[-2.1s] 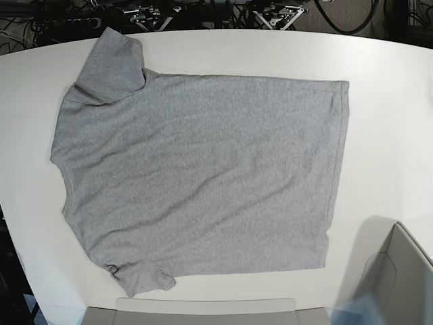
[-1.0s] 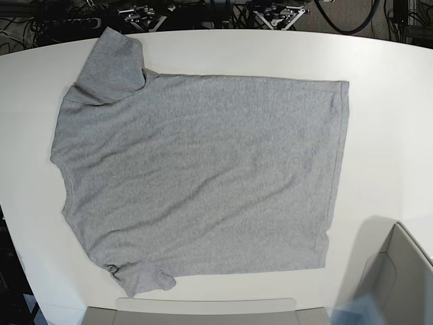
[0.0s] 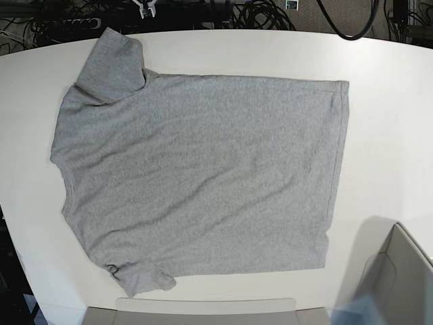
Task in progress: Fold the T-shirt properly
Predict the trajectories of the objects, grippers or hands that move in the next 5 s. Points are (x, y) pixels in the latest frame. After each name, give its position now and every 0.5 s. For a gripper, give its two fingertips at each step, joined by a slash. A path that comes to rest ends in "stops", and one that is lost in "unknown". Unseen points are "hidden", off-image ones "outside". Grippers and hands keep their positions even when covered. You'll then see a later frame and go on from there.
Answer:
robot's left gripper: outside outside outside outside outside outside outside (323, 9)/(317, 9) stops
robot's right gripper: outside outside outside outside (162, 3)/(161, 3) (155, 16)/(155, 16) (103, 47)/(103, 47) (69, 55)/(61, 52) (89, 63)/(79, 60) (87, 63)/(79, 59) (124, 54)/(117, 50)

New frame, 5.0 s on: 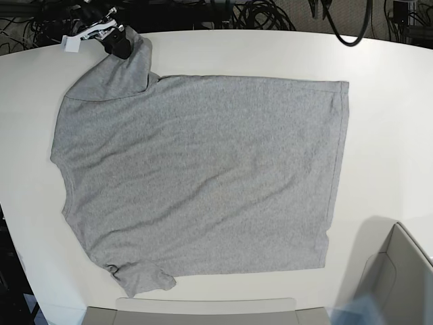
grey T-shirt: (195, 169) (195, 169) (195, 169) (195, 169) (195, 169) (195, 169) (194, 169) (197, 166) (212, 153) (215, 156) (216, 168)
robot's left gripper: (322, 7)/(316, 6) (322, 8)/(316, 7) (305, 16)/(301, 16) (297, 57)/(292, 56) (349, 87)/(337, 89) (357, 81)/(345, 84) (332, 87)/(320, 86) (330, 78)/(329, 78) (351, 57)/(350, 57) (359, 70)/(358, 70) (369, 90)/(368, 91)
robot's right gripper: (124, 54)/(117, 50) (124, 59)/(117, 56) (120, 58)/(119, 58) (120, 59)/(120, 59) (120, 58)/(119, 58) (120, 58)/(119, 58) (120, 58)/(119, 58) (98, 74)/(97, 74) (84, 65)/(83, 65) (81, 92)/(80, 92) (96, 117)/(95, 117)

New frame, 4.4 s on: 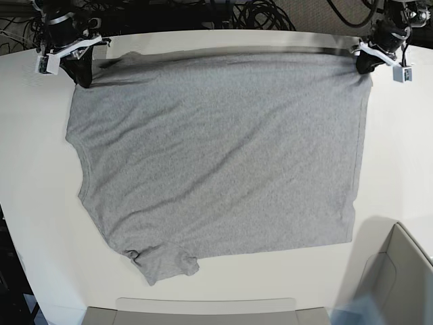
grey T-shirt: (214, 154) (215, 166) (216, 178) (216, 184) (216, 186) (217, 189) stops
robot's left gripper: (357, 65)/(356, 65) (368, 86)/(367, 87) (363, 107)/(361, 107) (363, 124)/(362, 125) (355, 141)/(354, 142) (347, 151)/(345, 152) (349, 148)/(341, 151) (350, 136)/(341, 138) (350, 134)/(340, 136) (348, 126)/(339, 127) (360, 117)/(348, 118)
robot's right gripper: (82, 86)/(81, 86) (93, 114)/(92, 114) (93, 136)/(92, 136) (101, 161)/(100, 161) (109, 180)/(108, 180) (110, 194)/(109, 194) (114, 195)/(102, 198) (83, 157)/(69, 157) (65, 130)/(55, 127) (84, 135)/(73, 133) (83, 134)/(73, 132)

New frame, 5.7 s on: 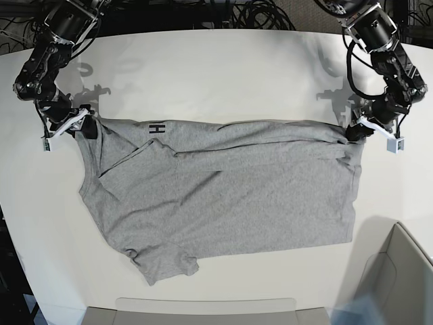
grey T-shirt: (216, 190) (214, 178) (210, 162) (209, 143) (210, 130) (210, 127) stops
robot's left gripper: (354, 123)/(344, 125) (351, 115)/(351, 115) (356, 87)/(355, 87) (358, 52)/(358, 52) (355, 35)/(355, 35) (362, 33)/(354, 31) (374, 40)/(366, 38) (380, 81)/(370, 79) (377, 113)/(367, 111) stops
robot's right gripper: (95, 135)/(85, 134) (85, 125)/(84, 125) (70, 102)/(69, 102) (69, 80)/(68, 80) (69, 67)/(68, 67) (74, 67)/(63, 67) (58, 59)/(45, 58) (60, 116)/(45, 119) (111, 189)/(106, 190) (109, 160)/(106, 160) (107, 171)/(100, 171)

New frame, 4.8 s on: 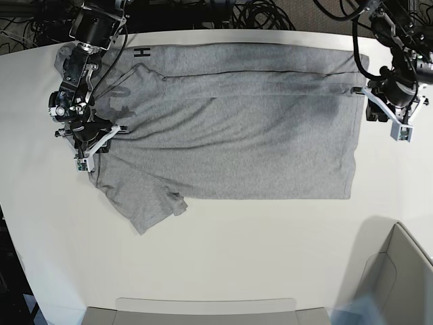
robot's left gripper: (376, 111)/(367, 109) (376, 111)/(366, 108) (375, 108)/(366, 105) (376, 109)/(366, 107) (386, 149)/(372, 145) (346, 182)/(333, 178) (340, 187)/(328, 186) (336, 187)/(324, 187) (329, 182)/(329, 181) (344, 186)/(343, 186) (351, 183)/(351, 183)
robot's right gripper: (105, 147)/(101, 147) (129, 209)/(114, 213) (115, 209)/(101, 209) (127, 209)/(113, 209) (133, 207)/(119, 208) (133, 207)/(119, 208) (133, 207)/(120, 208) (133, 207)/(120, 208) (132, 208)/(132, 208) (132, 217)/(131, 217) (123, 216)/(122, 217)

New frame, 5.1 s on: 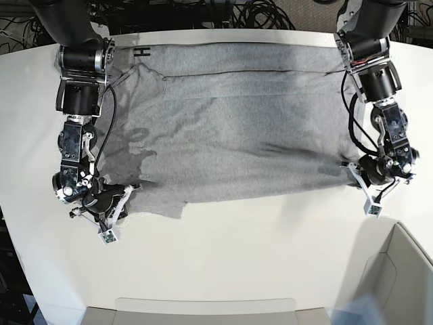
grey T-shirt: (212, 124) (213, 113) (213, 103) (213, 99) (213, 95) (213, 92) (213, 90) (213, 89) (213, 89) (215, 92) (218, 96)
robot's left gripper: (355, 178)/(355, 178) (361, 156)/(360, 156) (358, 130)/(357, 129) (359, 111)/(358, 110) (364, 99)/(363, 99) (367, 85)/(367, 85) (366, 77)/(365, 77) (377, 77)/(363, 72) (397, 73)/(377, 70) (378, 75)/(358, 70) (370, 82)/(351, 78)
robot's right gripper: (122, 214)/(121, 215) (104, 194)/(103, 195) (102, 161)/(101, 161) (94, 137)/(93, 138) (88, 130)/(87, 130) (88, 116)/(87, 117) (91, 102)/(90, 102) (97, 96)/(83, 100) (102, 88)/(88, 93) (108, 91)/(94, 97) (107, 91)/(94, 96)

